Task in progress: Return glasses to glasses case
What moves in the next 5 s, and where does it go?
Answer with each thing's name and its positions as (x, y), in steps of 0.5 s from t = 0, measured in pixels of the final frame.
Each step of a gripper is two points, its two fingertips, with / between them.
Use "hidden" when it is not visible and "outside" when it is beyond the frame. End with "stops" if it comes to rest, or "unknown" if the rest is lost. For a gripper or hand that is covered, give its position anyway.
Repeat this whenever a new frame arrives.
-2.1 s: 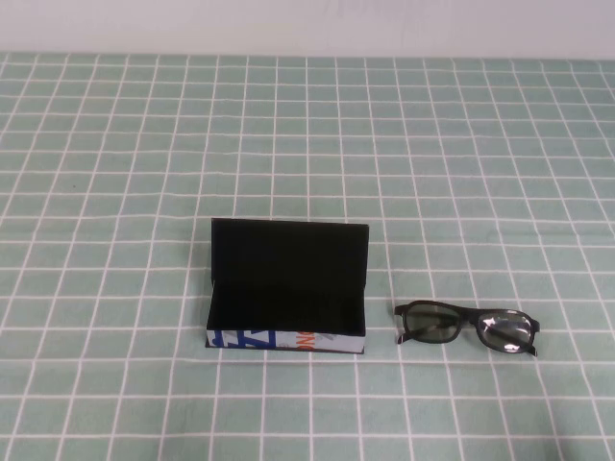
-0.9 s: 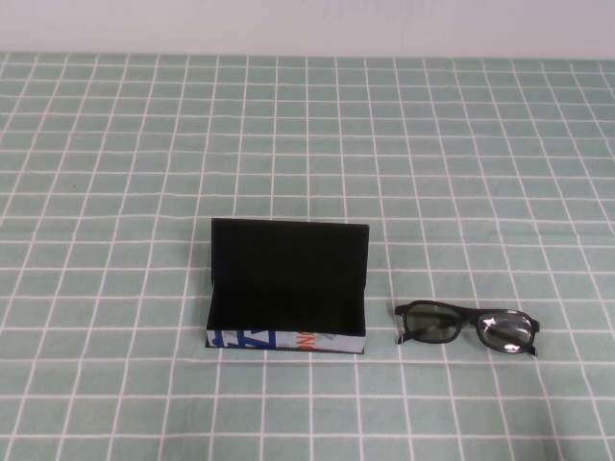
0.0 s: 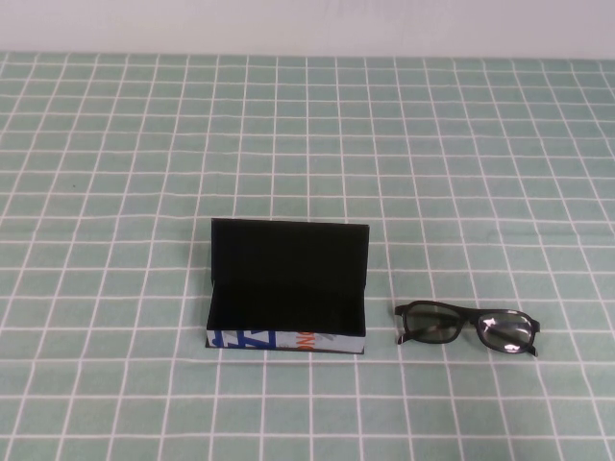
black sunglasses: (467, 327) (467, 327) (467, 327) (467, 327) (467, 327) (467, 327) (467, 327) (467, 327) (468, 330) (470, 342) (470, 338)
robot's left gripper: outside outside outside outside (82, 238)/(82, 238) (159, 258)/(159, 258) (149, 253)/(149, 253) (151, 257)/(151, 257) (151, 258)/(151, 258) (147, 262)/(147, 262) (146, 263)/(146, 263)
robot's right gripper: outside outside outside outside (561, 193)/(561, 193) (497, 221)/(497, 221) (468, 282)/(475, 265) (458, 312)/(465, 296) (450, 319)/(456, 306) (455, 318)/(456, 317) (440, 271)/(440, 271)

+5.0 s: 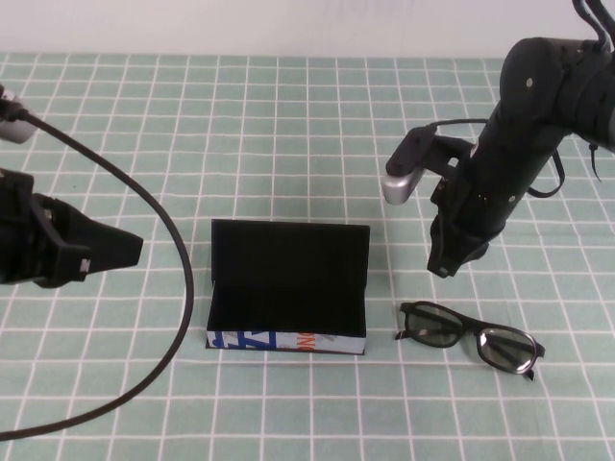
black sunglasses: (470, 338) (470, 338) (470, 338) (470, 338) (465, 335) (451, 278) (391, 252) (325, 282) (297, 297) (290, 307) (287, 314)
robot's right gripper: (440, 271)/(440, 271) (445, 283)/(455, 268) (454, 322)/(465, 309) (452, 331)/(461, 320) (449, 323)/(450, 322) (434, 263)/(434, 262) (369, 246)/(369, 245) (297, 276)/(297, 274) (281, 292)/(281, 291) (287, 296)/(288, 291) (285, 298)/(287, 284)

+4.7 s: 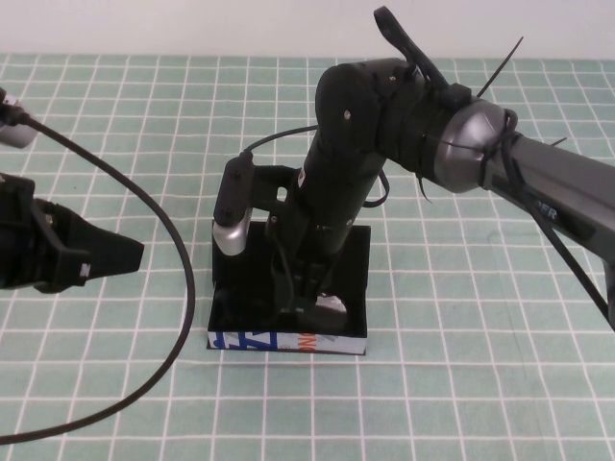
black glasses case: (288, 287) (288, 287) (290, 296) (290, 296) (290, 296) (289, 292) (287, 315) stops
robot's left gripper: (146, 267)/(146, 267) (144, 283)/(144, 283) (260, 346)/(260, 346) (282, 354)/(282, 354) (276, 340)/(276, 340) (276, 340)/(276, 340) (276, 343)/(276, 343) (285, 354)/(285, 354) (233, 247)/(233, 247) (60, 241)/(60, 241) (67, 263)/(67, 263)
robot's right gripper: (286, 301)/(288, 287) (273, 254)/(274, 251) (322, 133)/(322, 133) (320, 181)/(320, 181) (317, 219)/(317, 219) (294, 228)/(294, 228) (295, 295)/(295, 295) (297, 299)/(297, 299) (293, 157)/(293, 157) outside outside

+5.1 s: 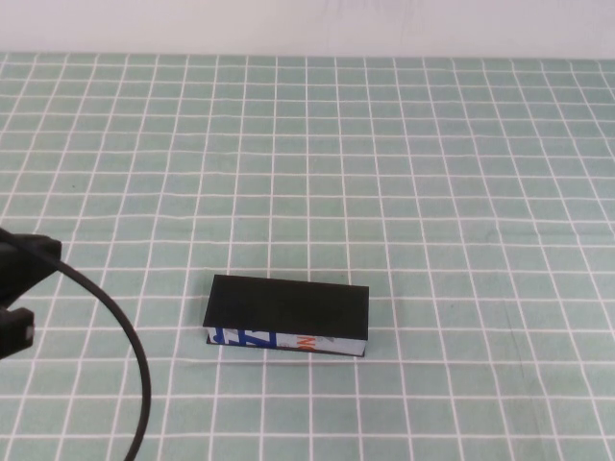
robot's left gripper: (66, 262)/(66, 262) (65, 260)/(65, 260) (68, 266)/(68, 266) (58, 252)/(58, 252) outside outside outside stops

